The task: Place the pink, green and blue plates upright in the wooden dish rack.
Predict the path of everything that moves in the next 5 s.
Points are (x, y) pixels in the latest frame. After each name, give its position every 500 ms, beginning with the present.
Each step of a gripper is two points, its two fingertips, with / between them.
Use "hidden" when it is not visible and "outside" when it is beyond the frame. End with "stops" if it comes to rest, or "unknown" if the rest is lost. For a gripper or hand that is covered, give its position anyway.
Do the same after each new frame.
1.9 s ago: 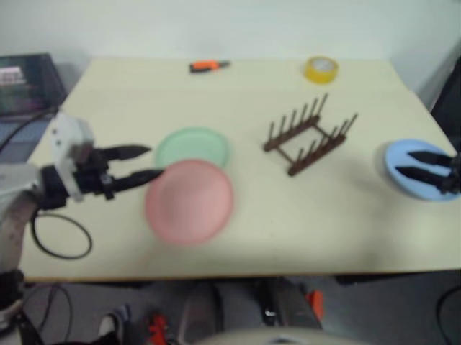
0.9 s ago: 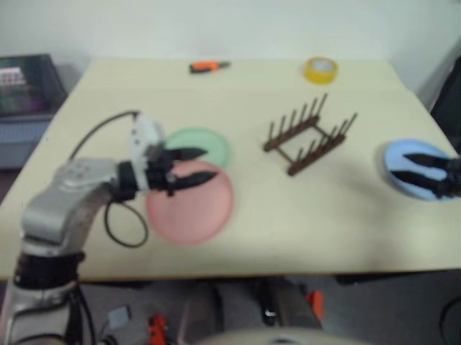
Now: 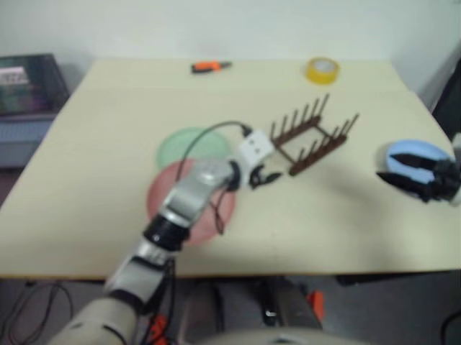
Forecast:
wooden dish rack: (309, 139) (309, 139) (309, 139) (309, 139) (309, 139) (309, 139) (309, 139) (309, 139) (311, 138) (322, 162) (333, 177)
left gripper: (282, 174)/(268, 156) (297, 172)/(282, 155) (292, 156)/(279, 139) (298, 169)/(285, 148) (299, 172)/(287, 152) (299, 174)/(287, 155) (298, 175)/(287, 157) (302, 172)/(290, 155) (298, 165)/(291, 156) (294, 183)/(291, 176) (299, 198)/(297, 190)
right gripper: (376, 173)/(389, 156) (379, 172)/(393, 155) (378, 172)/(393, 155) (380, 177)/(396, 161) (380, 179)/(396, 163) (379, 180)/(397, 164) (379, 180)/(397, 165) (380, 183)/(399, 167) (380, 182)/(399, 167) (380, 190)/(398, 175) (385, 223)/(402, 206)

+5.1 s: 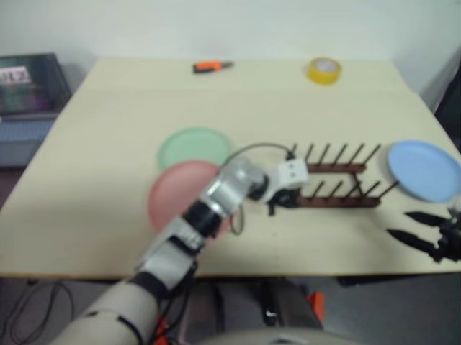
wooden dish rack: (336, 180) (336, 178) (336, 178) (336, 178) (336, 178) (336, 178) (333, 175) (325, 162) (323, 156) (324, 154) (322, 148)
left gripper: (300, 200)/(299, 192) (296, 208)/(294, 183) (294, 209)/(293, 186) (300, 215)/(300, 202) (305, 218)/(306, 215) (308, 221)/(308, 217) (310, 216)/(310, 212) (307, 197)/(305, 193) (297, 182)/(295, 178) (295, 179)/(293, 175) (295, 172)/(293, 169)
right gripper: (386, 230)/(403, 213) (385, 228)/(402, 210) (386, 225)/(401, 211) (388, 223)/(397, 216) (389, 220)/(393, 219) (381, 216)/(384, 214) (367, 201)/(370, 199) (351, 183)/(354, 180) (341, 180)/(344, 178) (342, 179)/(345, 177) (342, 173)/(345, 171)

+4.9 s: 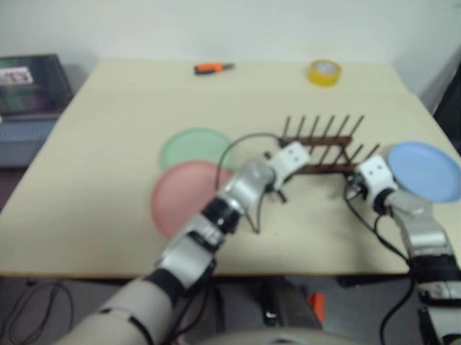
wooden dish rack: (323, 149) (319, 142) stops
left gripper: (296, 174)/(294, 171) (290, 166)/(287, 163) (286, 164)/(284, 161) (274, 158)/(269, 151) (283, 158)/(270, 138) (295, 160)/(281, 132) (297, 166)/(283, 135) (278, 165)/(263, 135) (211, 162)/(197, 131) (178, 185)/(165, 161) (179, 185)/(167, 169)
right gripper: (344, 175)/(347, 172) (335, 167)/(338, 165) (321, 166)/(324, 164) (318, 174)/(323, 169) (350, 164)/(369, 146) (398, 163)/(425, 144) (401, 177)/(424, 158) (395, 190)/(414, 170) (367, 191)/(382, 161) (318, 195)/(333, 159) (314, 194)/(330, 159)

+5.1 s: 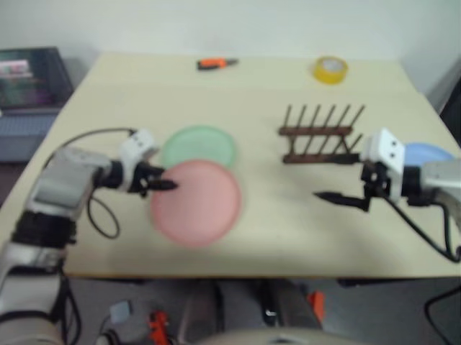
pink plate: (196, 203) (197, 201) (204, 172) (215, 116) (226, 85) (237, 88) (237, 87) (240, 79) (285, 42) (351, 18) (381, 39)
left gripper: (179, 185)/(168, 171) (177, 173)/(173, 173) (180, 147)/(176, 147) (184, 99)/(181, 101) (190, 72)/(187, 74) (200, 74)/(197, 76) (206, 76)/(195, 75) (216, 70)/(192, 60) (230, 66)/(200, 34) (243, 101)/(218, 60) (244, 118)/(222, 78)
right gripper: (313, 193)/(329, 159) (310, 193)/(323, 159) (295, 185)/(305, 150) (262, 166)/(271, 128) (238, 152)/(242, 117) (237, 142)/(237, 132) (237, 135)/(237, 129) (238, 125)/(239, 121) (275, 75)/(277, 71) (345, 25)/(347, 21) (385, 38)/(387, 34)

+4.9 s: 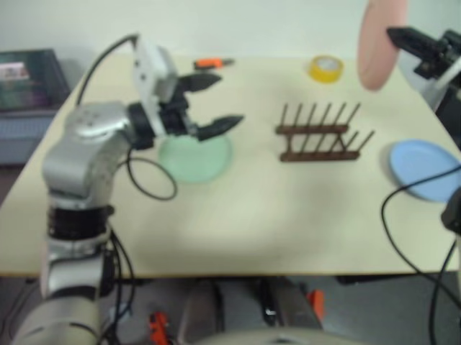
pink plate: (382, 34) (375, 61) (375, 73) (375, 87) (374, 100) (370, 110) (369, 114) stops
left gripper: (244, 117)/(222, 78) (246, 121)/(225, 82) (247, 124)/(226, 85) (245, 126)/(226, 87) (245, 126)/(227, 86) (245, 127)/(226, 88) (246, 130)/(228, 91) (212, 115)/(189, 85) (176, 122)/(149, 113) (178, 144)/(156, 144) (176, 146)/(169, 148)
right gripper: (386, 32)/(388, 29) (382, 59)/(383, 55) (384, 69)/(385, 65) (385, 82)/(386, 79) (386, 90)/(387, 87) (386, 87)/(389, 84) (404, 80)/(411, 77) (375, 82)/(384, 64) (300, 118)/(310, 92) (275, 135)/(284, 110) (273, 137)/(281, 113)

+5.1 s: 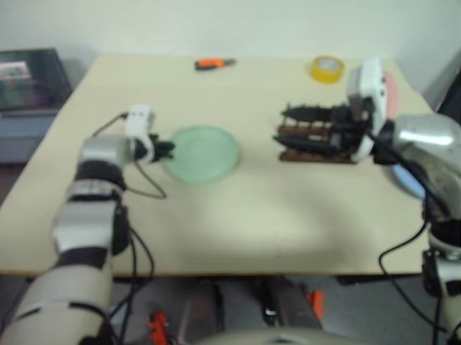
green plate: (201, 154) (199, 129) (199, 116) (204, 116) (208, 116) (211, 106) (241, 66) (305, 34) (331, 32) (357, 46) (351, 52)
left gripper: (175, 145)/(171, 148) (169, 114)/(165, 117) (168, 98)/(163, 100) (173, 96)/(164, 97) (177, 94)/(166, 95) (192, 100)/(167, 94) (181, 87)/(160, 60) (189, 107)/(170, 78) (202, 126)/(186, 98) (215, 140)/(201, 111) (215, 139)/(201, 110)
right gripper: (272, 137)/(281, 113) (235, 146)/(242, 121) (216, 155)/(219, 132) (217, 155)/(218, 142) (217, 156)/(218, 152) (218, 144)/(218, 140) (239, 109)/(242, 104) (294, 56)/(297, 52) (323, 46)/(326, 43) (353, 50)/(356, 47) (348, 53)/(351, 50)

